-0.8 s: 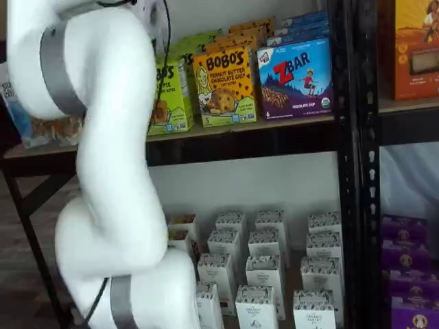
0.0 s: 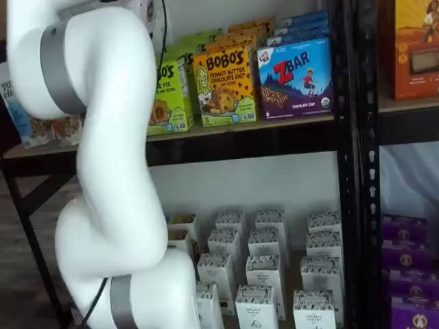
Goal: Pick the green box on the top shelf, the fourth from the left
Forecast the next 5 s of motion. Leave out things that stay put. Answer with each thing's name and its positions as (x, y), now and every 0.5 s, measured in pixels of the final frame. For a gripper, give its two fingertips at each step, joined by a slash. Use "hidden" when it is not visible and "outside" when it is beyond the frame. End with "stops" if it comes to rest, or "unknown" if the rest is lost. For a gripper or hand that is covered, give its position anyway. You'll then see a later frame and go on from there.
white gripper with black fingers: (140, 69)/(148, 56) (142, 69)/(150, 57) (147, 69)/(155, 57) (154, 73)/(162, 62) (158, 79)/(166, 68) (162, 85)/(169, 73) (163, 90)/(170, 77) (164, 91)/(170, 81) stops

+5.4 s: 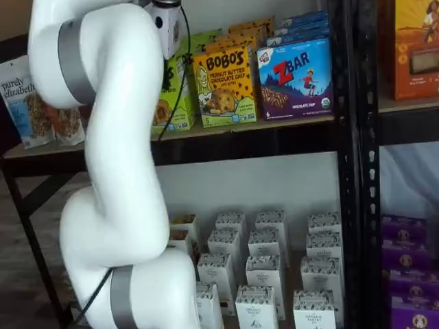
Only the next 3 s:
green Bobo's apple pie box: (163, 95) (159, 95) (155, 98) (152, 105) (153, 114) (155, 121) (160, 129)
white gripper with black fingers: (166, 89)/(171, 84) (161, 89)/(166, 83) (156, 92)/(162, 86) (152, 98)/(158, 92) (152, 106)/(158, 99) (155, 112)/(161, 106) (163, 123)/(169, 115)

